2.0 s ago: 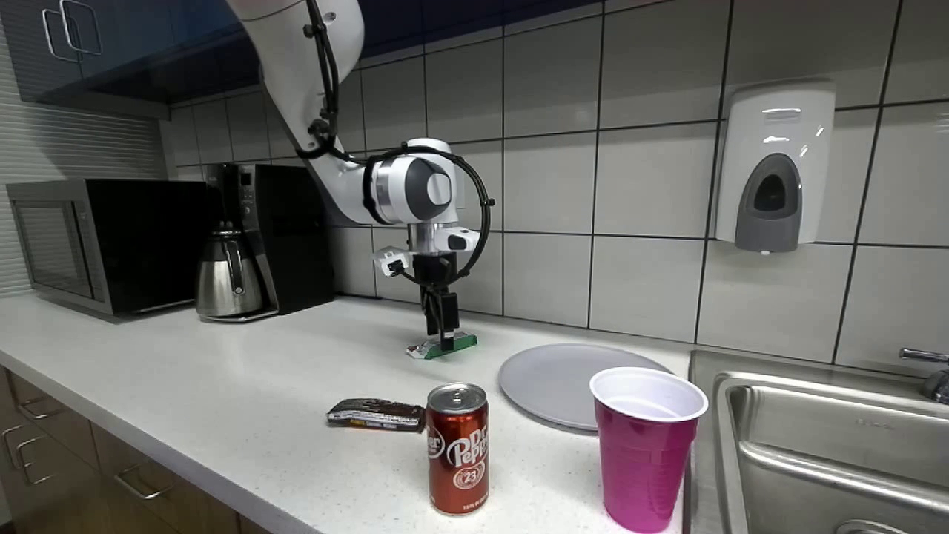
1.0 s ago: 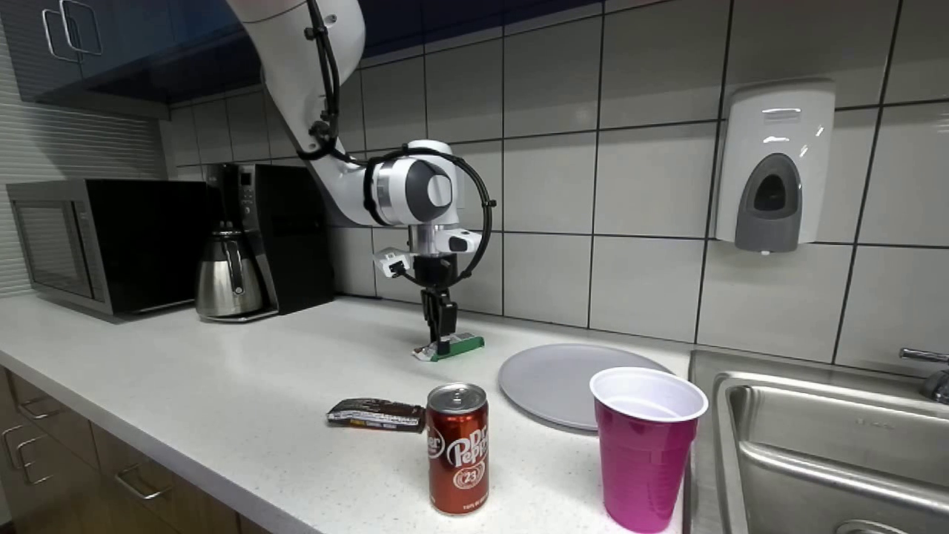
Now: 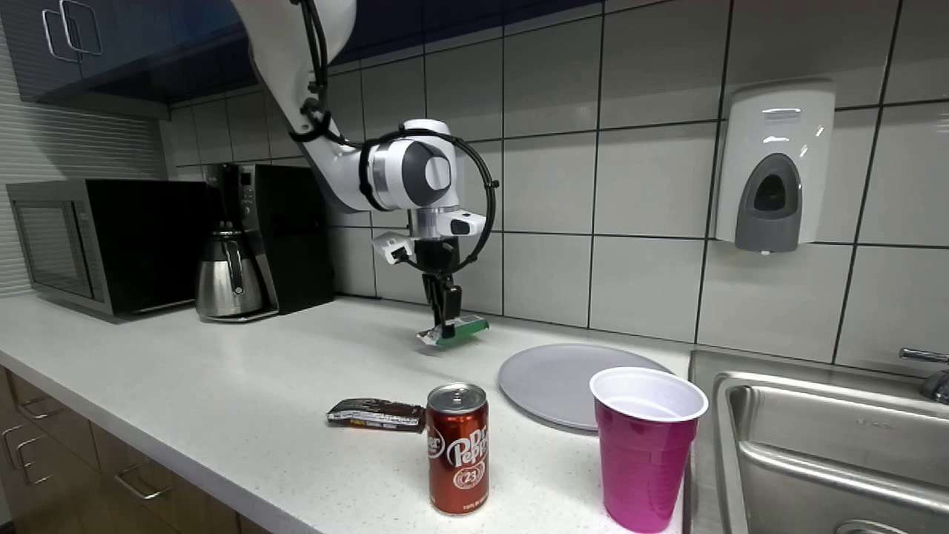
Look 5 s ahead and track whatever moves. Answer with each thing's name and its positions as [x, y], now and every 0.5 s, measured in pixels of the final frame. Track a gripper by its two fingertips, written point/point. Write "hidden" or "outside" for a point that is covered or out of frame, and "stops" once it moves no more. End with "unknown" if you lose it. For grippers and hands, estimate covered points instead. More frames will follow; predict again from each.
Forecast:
green snack bar: [454, 332] [464, 330] [480, 332] [497, 334] [516, 331] [534, 338] [548, 350] [551, 362] [554, 373] [556, 381] [556, 381]
gripper: [449, 337]/[441, 330] [460, 337]/[451, 329] [473, 339]/[465, 331] [492, 342]/[483, 334] [508, 340]/[499, 330] [527, 349]/[517, 338] [540, 364]/[531, 350] [548, 372]/[540, 358] [558, 379]/[545, 358] [555, 373]/[536, 343] [523, 356]/[507, 329]

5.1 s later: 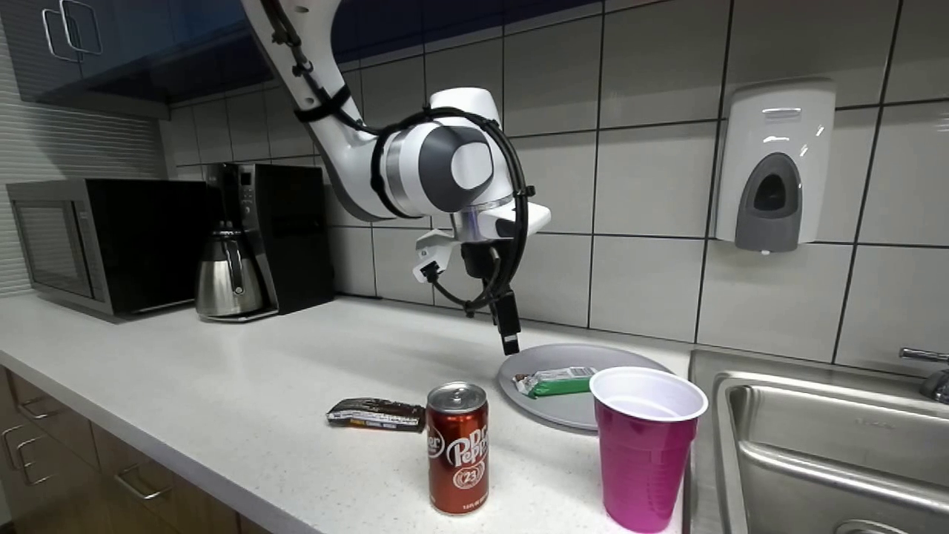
gripper: [513, 353]/[499, 327] [476, 347]/[471, 323] [436, 338]/[447, 319] [388, 350]/[415, 334] [376, 359]/[408, 344] [377, 381]/[413, 364] [375, 401]/[411, 376] [365, 413]/[403, 382] [357, 423]/[397, 391] [370, 425]/[393, 405] [380, 419]/[386, 412]

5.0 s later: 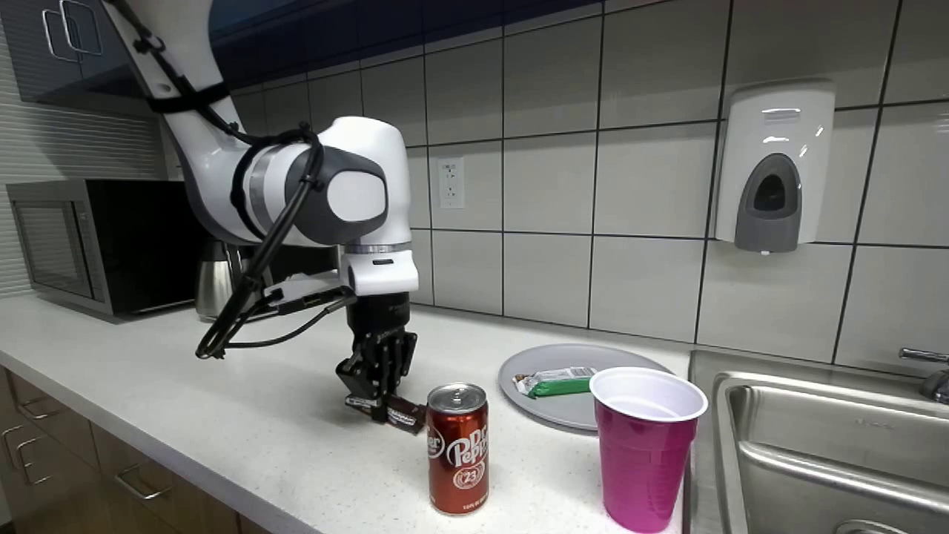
dark brown snack bar: [387, 411] [396, 390] [422, 368] [466, 351] [523, 346] [565, 349] [595, 347] [599, 345] [599, 345] [589, 349] [587, 357]
gripper: [380, 419]/[386, 412] [388, 399]/[394, 393] [418, 381]/[420, 375] [465, 363]/[465, 357] [526, 358]/[523, 353] [569, 362]/[564, 357] [598, 361]/[593, 357] [610, 357]/[605, 353] [603, 358]/[597, 354] [592, 360]/[585, 356] [600, 359]/[577, 345]

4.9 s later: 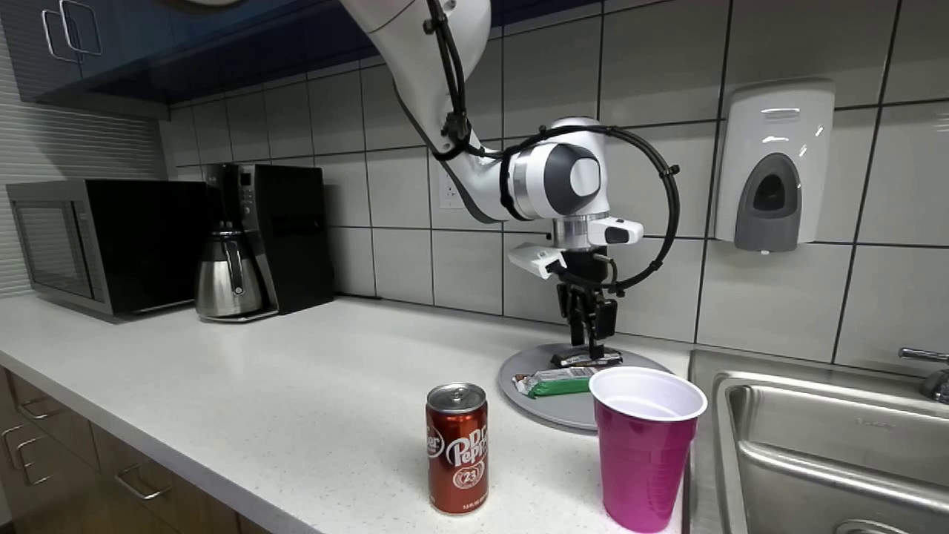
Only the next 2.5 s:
gripper: [598, 361]/[579, 349] [599, 352]/[569, 335] [575, 342]/[547, 326] [532, 340]/[506, 324] [489, 342]/[468, 325] [457, 344]/[436, 327]

